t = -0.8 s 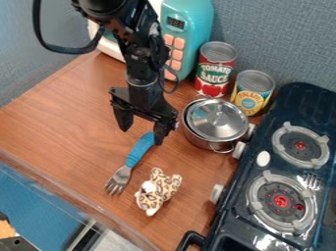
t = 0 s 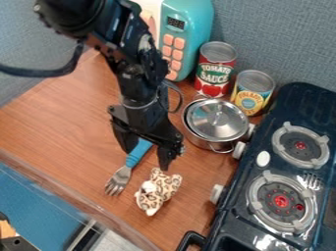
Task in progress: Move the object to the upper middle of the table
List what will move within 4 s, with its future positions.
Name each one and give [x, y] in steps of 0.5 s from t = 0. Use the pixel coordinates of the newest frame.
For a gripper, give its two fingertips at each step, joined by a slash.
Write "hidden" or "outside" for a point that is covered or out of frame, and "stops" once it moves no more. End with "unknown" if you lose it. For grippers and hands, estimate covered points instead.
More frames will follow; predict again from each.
leopard plush toy: [158, 191] [160, 192] [162, 193] [160, 180] [157, 118] [151, 88] [148, 87] [153, 92] [156, 92]
black robot gripper: [129, 152]/[164, 170] [136, 172]/[167, 188] [143, 192]/[170, 207] [145, 186]/[167, 201] [143, 126]/[165, 134] [138, 96]/[160, 102] [135, 96]/[155, 101] [138, 102]/[161, 107] [139, 102]/[166, 108]

